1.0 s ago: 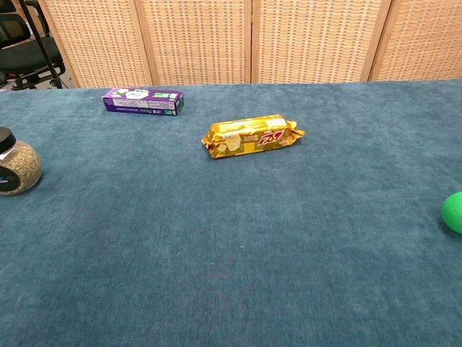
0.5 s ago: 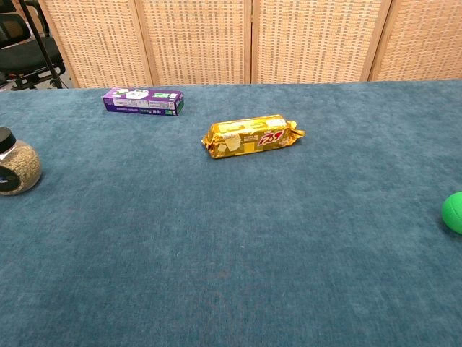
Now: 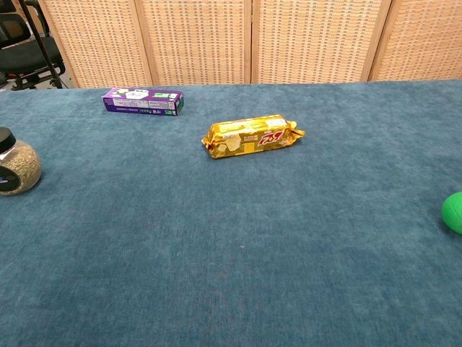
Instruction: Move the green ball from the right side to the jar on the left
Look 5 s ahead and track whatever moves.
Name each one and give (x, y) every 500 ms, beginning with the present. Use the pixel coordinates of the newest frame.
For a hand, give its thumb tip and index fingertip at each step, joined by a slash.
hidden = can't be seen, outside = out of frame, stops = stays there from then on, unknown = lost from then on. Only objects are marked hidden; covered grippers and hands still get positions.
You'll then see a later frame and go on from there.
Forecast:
green ball: (461, 213) (461, 213) (431, 196) (306, 162) (216, 178) (205, 158) (203, 163) (206, 166) (206, 166) (205, 166) (200, 163)
left robot hand: outside outside outside outside outside outside outside (86, 154)/(132, 65) (174, 192)/(212, 119) (195, 197)/(223, 135) (205, 186)/(219, 150)
right robot hand: outside (461, 231)/(422, 168) (433, 223)/(400, 174) (305, 190)/(283, 148) (216, 202)/(196, 156) (217, 166)/(173, 80) outside outside outside outside outside

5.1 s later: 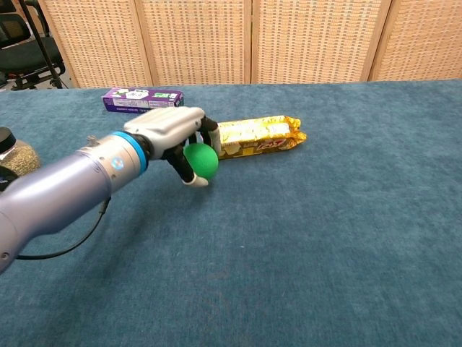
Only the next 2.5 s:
green ball: (199, 162) (82, 96) hidden hidden hidden hidden
left robot hand: (206, 184)/(218, 153) (96, 116)/(103, 83) outside outside outside outside

